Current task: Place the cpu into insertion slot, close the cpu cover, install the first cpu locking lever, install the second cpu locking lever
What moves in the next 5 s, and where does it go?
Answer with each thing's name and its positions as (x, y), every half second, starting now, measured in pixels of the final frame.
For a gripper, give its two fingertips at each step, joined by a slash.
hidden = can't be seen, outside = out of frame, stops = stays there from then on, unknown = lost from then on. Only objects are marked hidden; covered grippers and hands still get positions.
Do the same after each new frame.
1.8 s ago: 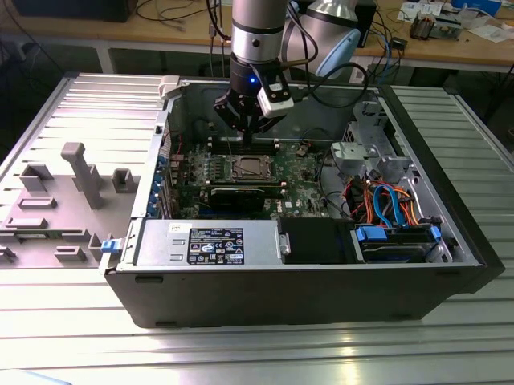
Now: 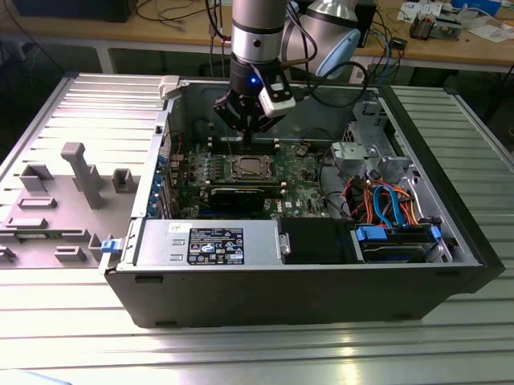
gripper: (247, 146)/(247, 146) (247, 146)/(247, 146) (247, 143)/(247, 143) (247, 143)/(247, 143) (247, 143)/(247, 143) (246, 143)/(246, 143) (244, 143)/(244, 143) (242, 143)/(241, 143) (240, 143)/(239, 143) stops

